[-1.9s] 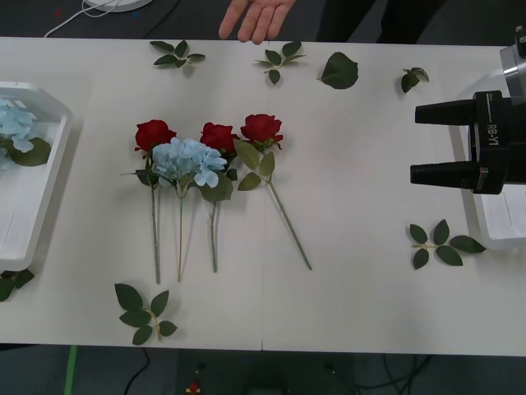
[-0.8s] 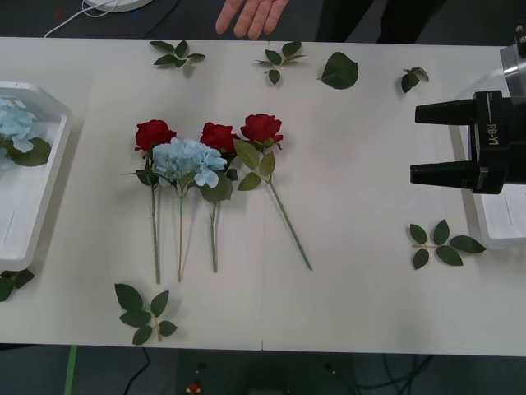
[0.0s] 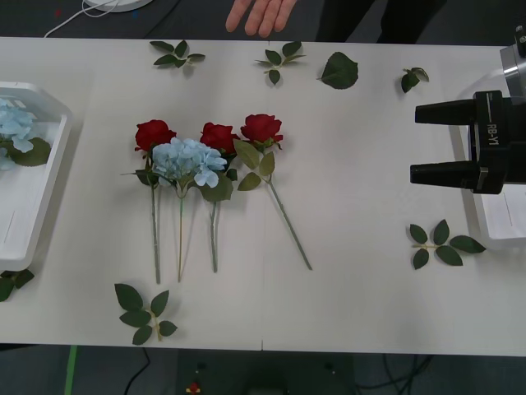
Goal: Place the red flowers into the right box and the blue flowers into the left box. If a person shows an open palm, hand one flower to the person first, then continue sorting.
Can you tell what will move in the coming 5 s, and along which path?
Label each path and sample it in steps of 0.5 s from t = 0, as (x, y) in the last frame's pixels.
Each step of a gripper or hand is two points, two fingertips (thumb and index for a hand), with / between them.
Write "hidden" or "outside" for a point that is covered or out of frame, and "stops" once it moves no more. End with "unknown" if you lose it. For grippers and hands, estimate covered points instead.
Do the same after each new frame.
right gripper: (416, 114)/(411, 174) (416, 114)/(411, 174) (416, 114)/(411, 174) (416, 118)/(411, 177) (411, 133)/(401, 182) (374, 144)/(347, 161) (313, 142)/(286, 148) (290, 144)/(261, 146) (281, 149)/(250, 151) (278, 153)/(248, 156) (271, 154)/(254, 157)
human hand: (224, 0)/(229, 30) (222, 0)/(228, 29) (225, 0)/(230, 32) (227, 0)/(233, 34) (228, 0)/(233, 36) (231, 0)/(236, 36) (233, 0)/(239, 37) (231, 0)/(237, 36) (228, 0)/(233, 34) stops

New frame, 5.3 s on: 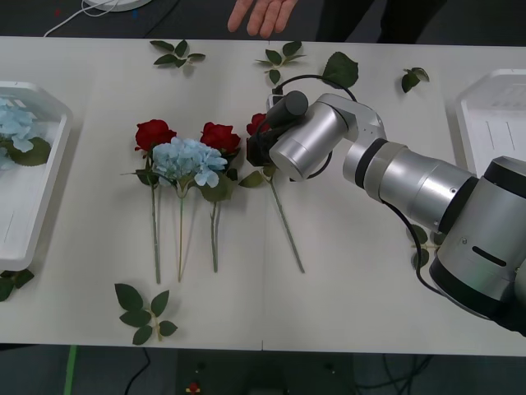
red rose: (270, 181) (265, 165) (288, 109) (311, 53) (330, 8) hidden hidden hidden hidden hidden hidden
right gripper: (265, 155)/(260, 156) (258, 134)/(251, 136) outside outside outside outside outside outside (390, 26)/(358, 58) (439, 78)/(413, 120) (441, 105)/(429, 161)
human hand: (225, 0)/(231, 30) (226, 0)/(232, 30) (266, 10)/(265, 42) (305, 19)/(298, 54) (337, 27)/(324, 64) outside outside outside outside outside outside

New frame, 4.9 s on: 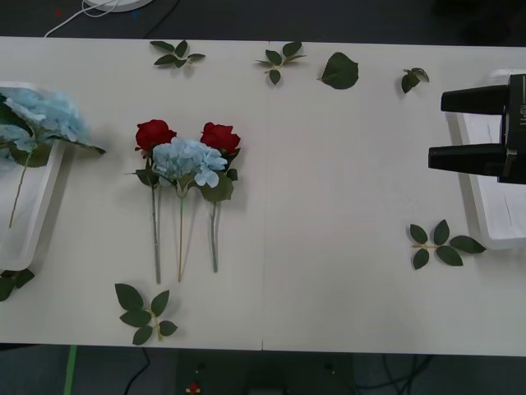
blue hydrangea: (41, 143) (66, 163) (66, 163) (66, 163) (66, 163) (66, 163) (66, 163) (68, 157) (73, 148) (43, 92) hidden
right gripper: (441, 102)/(429, 158) (441, 116)/(430, 174) stops
left gripper: outside outside outside outside (26, 156)/(52, 166) (49, 162)/(75, 175) (56, 166)/(78, 179) (62, 159)/(77, 169) (69, 147)/(77, 151) (36, 89)/(44, 92) outside

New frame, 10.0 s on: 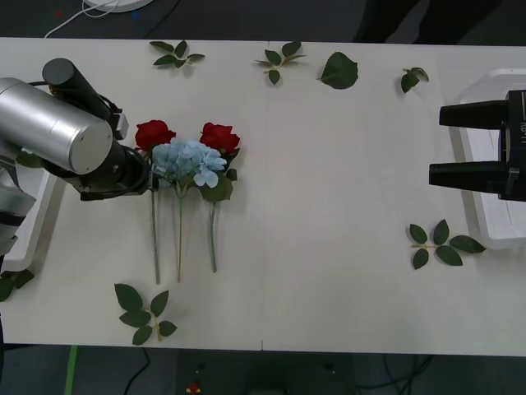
red rose: (154, 189) (154, 189) (154, 189) (154, 189) (144, 187) (106, 167) (73, 114) (136, 31) (214, 9) (283, 11) (311, 12)
right gripper: (440, 116)/(430, 174) (440, 116)/(430, 174) (440, 116)/(430, 174) (440, 116)/(430, 174) (440, 116)/(430, 174) (440, 116)/(430, 174) (440, 116)/(430, 174) (440, 116)/(430, 174) (441, 115)/(430, 172) (445, 110)/(433, 158) (433, 108)/(417, 148)
left gripper: (136, 179)/(159, 184) (144, 196)/(168, 200) (150, 205)/(171, 209) (152, 201)/(164, 203) (139, 192)/(145, 193) (96, 165)/(103, 167) (65, 112)/(72, 115) (129, 28)/(137, 31) (209, 1)/(215, 4) (280, 0)/(286, 1) (309, 0)/(314, 0)

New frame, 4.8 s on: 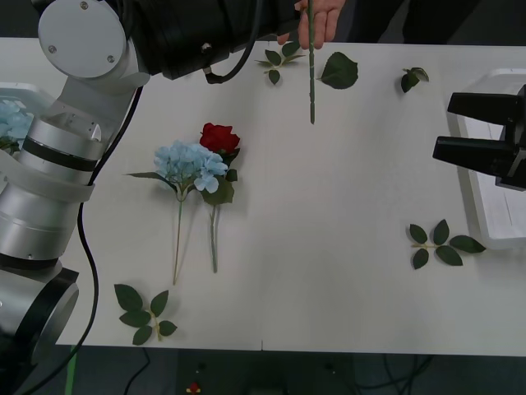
red rose: (311, 12) (311, 12) (311, 12) (311, 12) (310, 13) (310, 14) (310, 14) (318, 9) (322, 7) hidden hidden
right gripper: (450, 103)/(435, 147) (408, 115)/(390, 148) (361, 80)/(340, 105) (323, 65)/(297, 86) (305, 61)/(282, 76) (299, 63)/(286, 72) (297, 64)/(291, 68) (304, 56)/(298, 60) (308, 52)/(302, 56) outside outside
left gripper: (309, 0)/(314, 0) (309, 0)/(314, 0) (309, 0)/(314, 0) (309, 0)/(314, 0) (309, 0)/(314, 0) (309, 0)/(314, 0) (306, 0)/(319, 0) (304, 0)/(326, 0) (302, 0)/(330, 0) stops
human hand: (275, 5)/(280, 43) (274, 0)/(279, 34) (276, 0)/(281, 32) (276, 0)/(281, 32) (277, 0)/(282, 33) (278, 0)/(283, 35) (279, 0)/(285, 36) (281, 0)/(287, 37) (305, 12)/(306, 44) (362, 43)/(351, 63) (397, 61)/(378, 74)

